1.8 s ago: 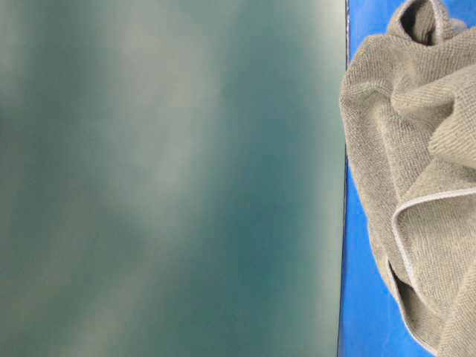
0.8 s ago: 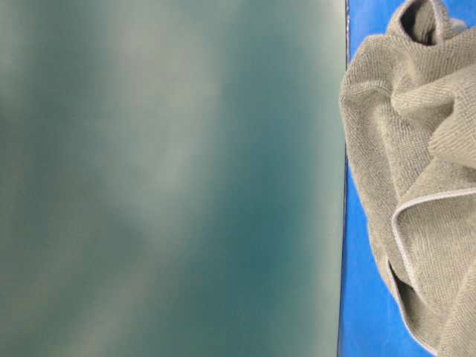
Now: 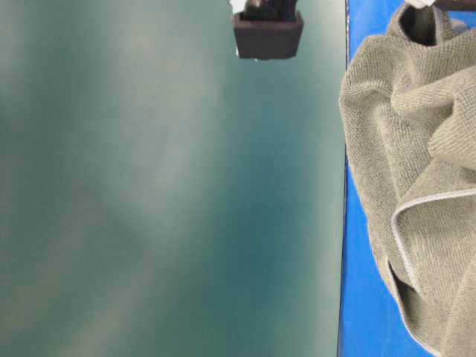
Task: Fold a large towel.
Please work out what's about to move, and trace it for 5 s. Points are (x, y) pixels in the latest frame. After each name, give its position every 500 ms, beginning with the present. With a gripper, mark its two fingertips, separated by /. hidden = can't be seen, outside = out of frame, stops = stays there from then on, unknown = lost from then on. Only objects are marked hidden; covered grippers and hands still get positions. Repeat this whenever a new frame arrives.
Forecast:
large beige towel: (422, 171) (422, 178) (352, 179) (282, 180) (213, 181) (230, 179) (267, 177) (320, 176) (385, 179) (426, 181) (426, 181)

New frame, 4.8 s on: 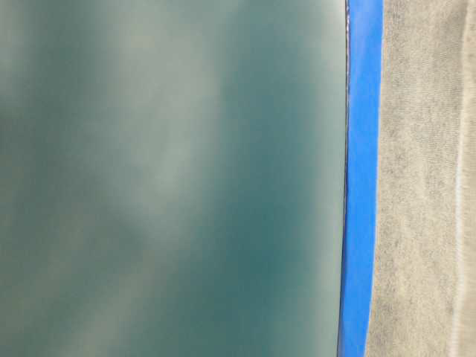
large beige towel: (426, 181) (426, 181) (426, 181) (423, 181) (409, 180) (371, 179) (321, 184) (306, 133) (294, 35) (309, 36) (410, 131)
left gripper: outside outside outside (379, 305)/(354, 302) (352, 313)/(341, 310) (284, 327)/(280, 323) (184, 323)/(178, 318) (155, 210)/(150, 206) (165, 76)/(161, 73) outside (401, 140)/(394, 133)
right gripper: outside outside outside outside outside outside outside (179, 52)/(175, 53) (166, 62)/(163, 60) (209, 66)/(206, 65) (292, 164)/(289, 166)

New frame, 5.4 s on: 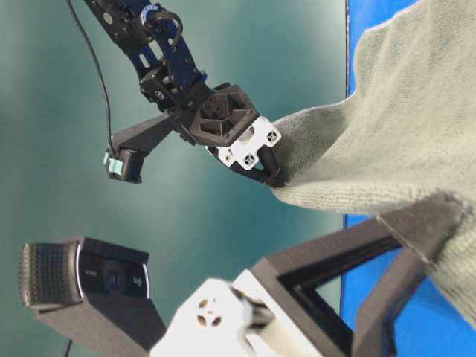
large beige towel: (408, 134) (416, 130) (418, 137) (419, 144) (419, 145) (420, 147) (416, 147) (390, 141) (385, 140) (419, 149) (441, 147)
left gripper: (460, 206)/(449, 198) (475, 217)/(470, 208) (341, 247)/(331, 240) (206, 278)/(192, 273) (261, 233)/(251, 231) (349, 205)/(344, 202) (359, 203)/(356, 200) (293, 197)/(289, 194) (292, 218)/(288, 215) (403, 274)/(397, 269) (473, 311)/(470, 308)
right gripper: (283, 183)/(278, 185) (286, 177)/(282, 181) (252, 112)/(247, 116) (218, 47)/(212, 51) (292, 52)/(288, 57) (357, 82)/(354, 86) (366, 85)/(363, 89) (309, 72)/(306, 76) (303, 51)/(299, 55) (397, 16)/(393, 20) (472, 6)/(456, 9)

